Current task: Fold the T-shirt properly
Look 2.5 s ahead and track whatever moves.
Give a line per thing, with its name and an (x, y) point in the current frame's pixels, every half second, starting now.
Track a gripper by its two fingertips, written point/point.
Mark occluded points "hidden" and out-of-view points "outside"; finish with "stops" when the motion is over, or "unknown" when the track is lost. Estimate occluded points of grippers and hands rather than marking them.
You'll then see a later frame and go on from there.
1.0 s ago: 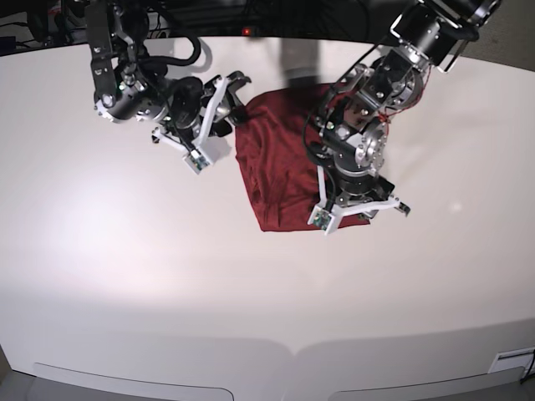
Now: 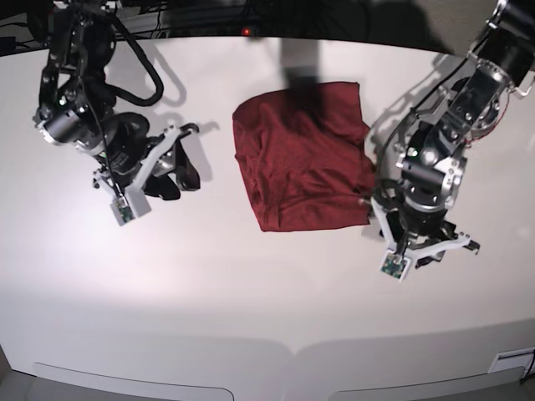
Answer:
robot's left gripper: (412, 263)/(399, 256) (478, 172)/(465, 162) (518, 94)/(505, 88) (514, 0)/outside outside outside
robot's right gripper: (204, 188)/(188, 199) (147, 80)/(129, 92) outside outside outside outside

